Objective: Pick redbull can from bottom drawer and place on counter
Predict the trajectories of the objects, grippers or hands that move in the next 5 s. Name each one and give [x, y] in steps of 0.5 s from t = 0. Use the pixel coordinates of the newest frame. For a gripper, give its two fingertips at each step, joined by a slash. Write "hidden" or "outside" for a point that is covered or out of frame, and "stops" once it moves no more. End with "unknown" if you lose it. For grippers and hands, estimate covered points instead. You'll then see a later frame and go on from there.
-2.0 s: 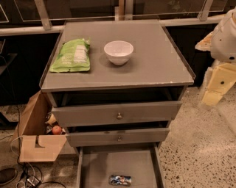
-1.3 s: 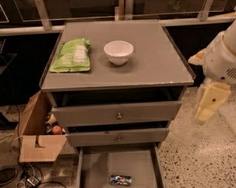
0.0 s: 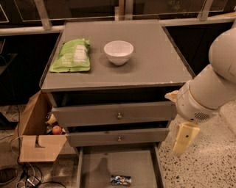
robot gripper: [165, 96]/[176, 155] [153, 113]/[161, 172] [144, 124]/[150, 181] [142, 126]/[149, 182] [138, 133]/[145, 185] [136, 136]/[143, 185] [135, 138]/[141, 186] [131, 140]/[136, 185] [128, 142]/[134, 187] [127, 145]/[132, 187] [128, 152]/[133, 187]

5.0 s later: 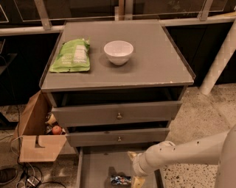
robot gripper: [128, 152]/[133, 187] [127, 153]/[132, 187] [126, 156]/[130, 187] [125, 157]/[128, 187] [123, 158]/[127, 187] [122, 159]/[125, 187] [121, 158]/[125, 187] [121, 158]/[124, 187] [121, 159]/[123, 187] [121, 162]/[124, 187] [121, 164]/[123, 187]

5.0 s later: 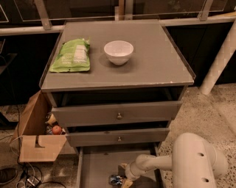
blue and silver Red Bull can: [121, 180] [120, 179] [120, 178] [120, 177] [122, 175] [125, 171] [126, 170] [127, 165] [131, 160] [133, 156] [133, 156]
robot gripper: [121, 164]/[123, 187] [119, 170]/[120, 184] [119, 172]/[120, 182] [119, 172]/[120, 182] [122, 169]/[122, 180] [125, 164]/[125, 176] [126, 163]/[126, 174] [128, 158]/[128, 170] [133, 153]/[132, 165] [135, 150]/[135, 162] [135, 150]/[135, 162]

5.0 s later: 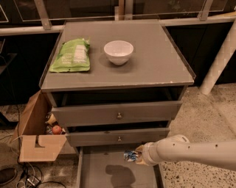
blue and silver Red Bull can: [133, 156] [138, 154] [141, 149] [143, 144] [146, 138] [148, 135] [150, 131] [157, 121] [165, 112] [162, 111] [163, 103]
robot gripper: [135, 150]/[135, 162] [140, 147]/[140, 160] [144, 142]/[143, 156] [146, 137]/[146, 151] [149, 131]/[148, 146] [151, 128]/[150, 142] [153, 124]/[152, 138] [162, 114]/[160, 130] [170, 104]/[168, 121] [168, 103]/[165, 120] [169, 96]/[166, 112]

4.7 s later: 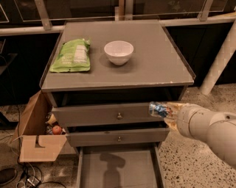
blue and silver Red Bull can: [162, 110] [164, 99] [166, 93] [168, 86] [171, 75] [166, 64] [158, 65] [152, 66] [149, 64] [150, 62] [150, 60]
robot gripper: [167, 103]/[164, 119] [171, 92]/[167, 109] [173, 86]/[169, 102] [175, 79]/[171, 95] [178, 68]/[173, 84] [172, 57]/[169, 74] [163, 58]/[160, 74] [157, 59]/[154, 74] [155, 57]/[152, 72] [156, 52]/[152, 72] [157, 47]/[152, 73]

